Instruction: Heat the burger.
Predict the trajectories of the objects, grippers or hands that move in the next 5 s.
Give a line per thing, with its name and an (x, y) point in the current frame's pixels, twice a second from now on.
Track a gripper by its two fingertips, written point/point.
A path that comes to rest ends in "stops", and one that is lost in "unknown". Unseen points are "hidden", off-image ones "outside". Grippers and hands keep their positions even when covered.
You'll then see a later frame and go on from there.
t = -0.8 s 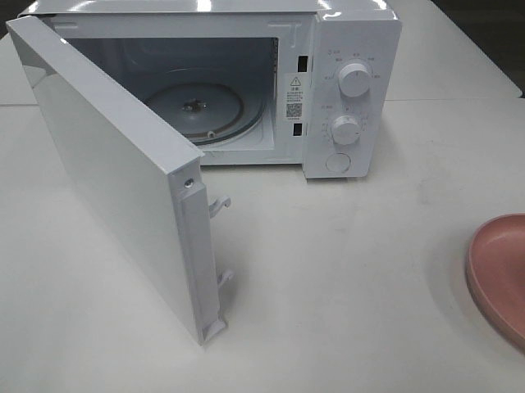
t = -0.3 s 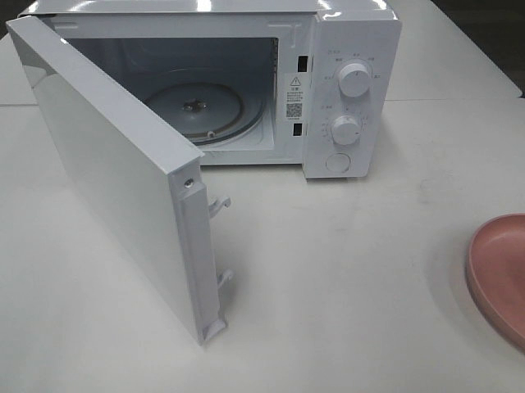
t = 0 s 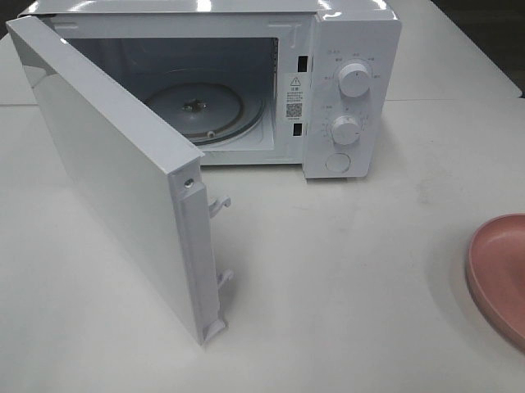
white microwave door: (119, 168) (119, 168) (119, 168) (119, 168) (119, 168) (119, 168) (119, 168) (119, 168) (119, 168) (139, 156) (168, 129)
black robot gripper: outside outside outside outside outside outside outside (0, 157)/(13, 196) (50, 166)/(67, 210) (126, 165)/(146, 213) (177, 136)/(203, 178)

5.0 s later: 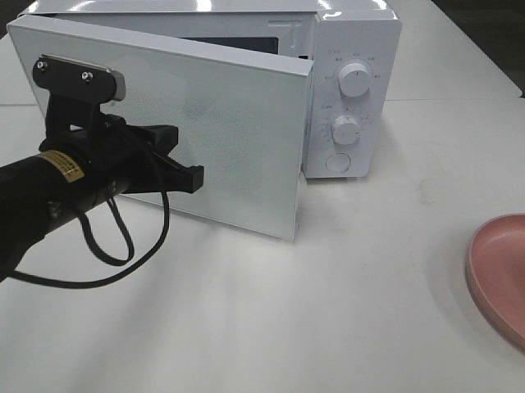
white microwave door: (168, 129) (174, 114) (175, 105) (175, 101) stops
black robot gripper: (177, 136)/(203, 178) (204, 103)/(235, 135) (247, 91)/(283, 115) (277, 97)/(315, 121) (298, 126)/(323, 157) (318, 154)/(332, 192) (307, 175)/(311, 218) (167, 168)/(171, 207) (28, 161)/(32, 196) outside outside

